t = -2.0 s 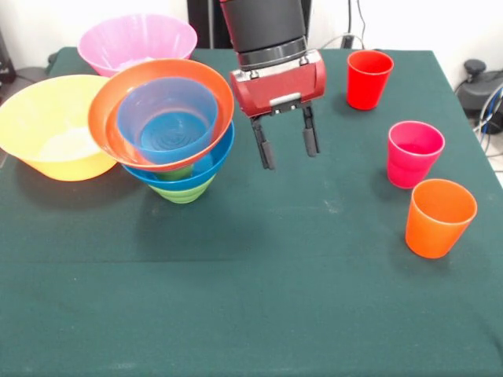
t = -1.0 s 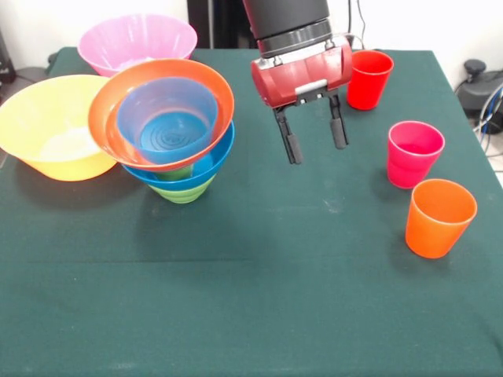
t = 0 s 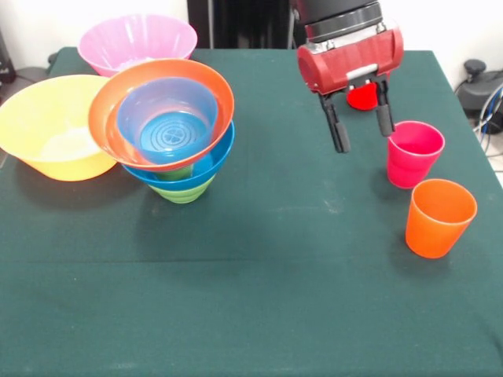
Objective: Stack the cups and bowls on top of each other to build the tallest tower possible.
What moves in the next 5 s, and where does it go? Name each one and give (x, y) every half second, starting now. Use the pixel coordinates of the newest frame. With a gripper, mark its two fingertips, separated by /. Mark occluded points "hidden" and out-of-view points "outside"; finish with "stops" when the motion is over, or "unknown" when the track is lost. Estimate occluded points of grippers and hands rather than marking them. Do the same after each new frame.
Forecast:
gripper: (388, 133)/(355, 146) (400, 131)/(367, 143) (414, 125)/(381, 138) (422, 124)/(389, 138) (423, 125)/(390, 138) (421, 130)/(389, 143) (416, 134)/(385, 147) (405, 136)/(374, 149) stops

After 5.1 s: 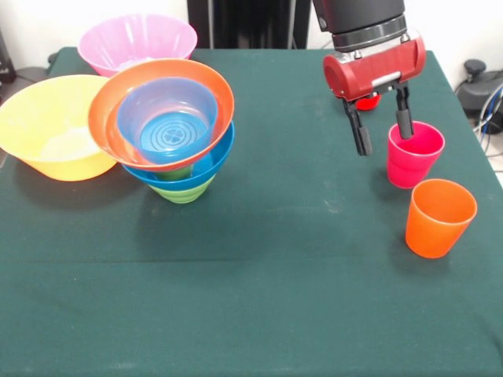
gripper: (408, 136)/(377, 149) (412, 136)/(381, 148) (411, 136)/(381, 148) (411, 136)/(381, 148) (411, 136)/(381, 148) (411, 136)/(380, 148) (411, 136)/(380, 148) (411, 136)/(380, 148) (411, 136)/(380, 148) (408, 145)/(378, 157) (403, 155)/(374, 167)

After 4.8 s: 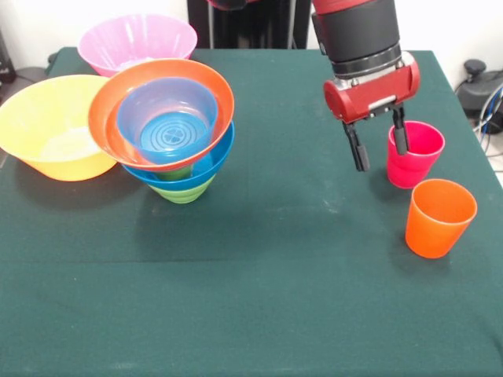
gripper: (404, 151)/(375, 164) (401, 157)/(373, 169) (392, 159)/(364, 170) (398, 162)/(369, 174) (396, 164)/(367, 176) (400, 161)/(368, 174) (406, 150)/(374, 164) (397, 132)/(367, 145) (398, 129)/(369, 142) (416, 133)/(388, 147) (421, 135)/(395, 150)

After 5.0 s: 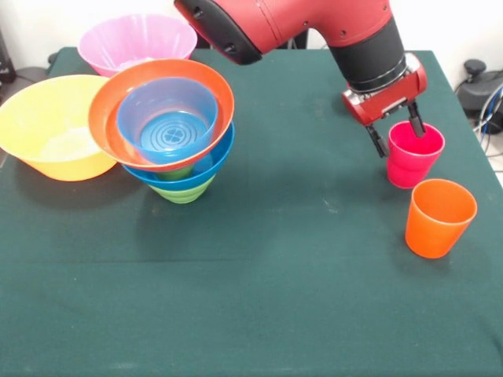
pink cup: (414, 154) (418, 141) (406, 143) (394, 144) (386, 145) (384, 144) (376, 140) (337, 124) (286, 111) (233, 99) (202, 87)
shallow orange bowl: (161, 115) (161, 115) (161, 115) (161, 115) (161, 115) (161, 115) (161, 115) (161, 115) (154, 116) (127, 185) (110, 239)
translucent blue bowl: (167, 120) (167, 120) (167, 120) (167, 120) (167, 120) (167, 120) (167, 120) (167, 120) (160, 121) (121, 183) (96, 251)
gripper: (421, 135)/(395, 150) (403, 145)/(401, 145) (388, 147)/(388, 147) (376, 148)/(376, 148) (369, 146)/(369, 146) (366, 144)/(366, 144) (357, 138)/(357, 138) (315, 119)/(315, 119) (264, 106)/(264, 106) (203, 91)/(203, 91) (171, 78)/(171, 78)

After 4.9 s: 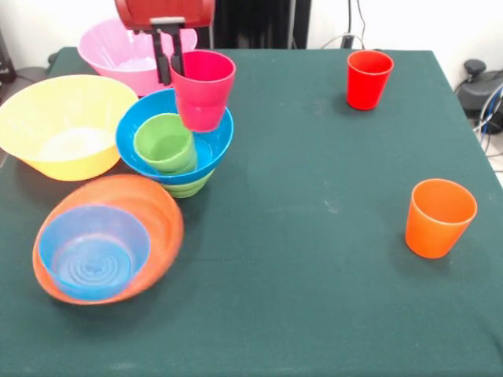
pink cup: (202, 89) (203, 81) (185, 72) (179, 73) (207, 85) (193, 90) (187, 110) (204, 123) (197, 110) (172, 93) (156, 87)
shallow orange bowl: (108, 240) (115, 239) stops
translucent blue bowl: (94, 252) (105, 247) (111, 244) stops
gripper: (177, 82)/(177, 82) (175, 78)/(175, 78) (158, 60)/(158, 60) (137, 63)/(137, 63) (195, 75)/(195, 75) (160, 78)/(160, 78) (157, 105)/(157, 105) (182, 120)/(182, 120) (169, 102)/(169, 102) (142, 81)/(142, 81) (127, 75)/(127, 75)

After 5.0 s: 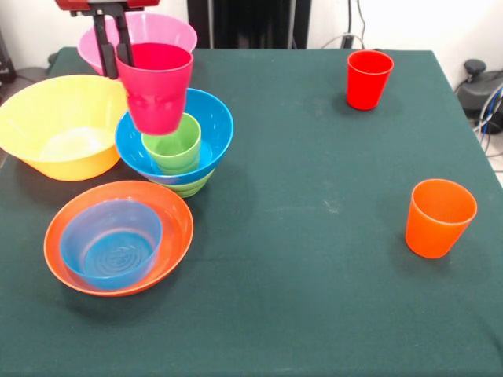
pink cup: (156, 87) (143, 83) (135, 81) (148, 90) (157, 96) stops
gripper: (127, 75)/(127, 75) (111, 72)/(111, 72) (103, 67)/(103, 67) (120, 82)/(120, 82) (129, 89)/(129, 89) stops

